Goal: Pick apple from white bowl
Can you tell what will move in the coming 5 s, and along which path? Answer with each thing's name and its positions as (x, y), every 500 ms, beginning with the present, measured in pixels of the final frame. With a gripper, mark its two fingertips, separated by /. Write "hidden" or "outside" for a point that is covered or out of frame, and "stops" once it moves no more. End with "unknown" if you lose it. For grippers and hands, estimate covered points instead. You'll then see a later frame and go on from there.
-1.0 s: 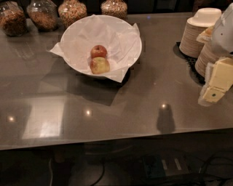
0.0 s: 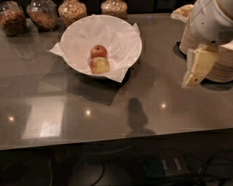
robot gripper: (171, 16)/(185, 86) (142, 1)/(165, 66) (112, 0)/(137, 45) (104, 0)/(133, 43) (96, 0)/(130, 41) (84, 3)/(124, 44) (71, 5)/(118, 47) (74, 21)/(113, 51) (75, 28)/(113, 55) (77, 32)/(114, 56) (80, 38)/(111, 57)

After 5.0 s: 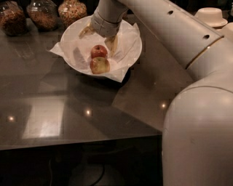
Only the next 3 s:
red apple: (99, 53) (99, 53) (99, 53) (99, 53) (101, 53) (103, 52) (102, 46)
robot gripper: (80, 38)/(111, 57) (81, 41)/(111, 58) (82, 44)/(111, 60) (87, 49)/(109, 60) (91, 50)/(110, 59) (93, 49)/(112, 57) (92, 42)/(112, 51)

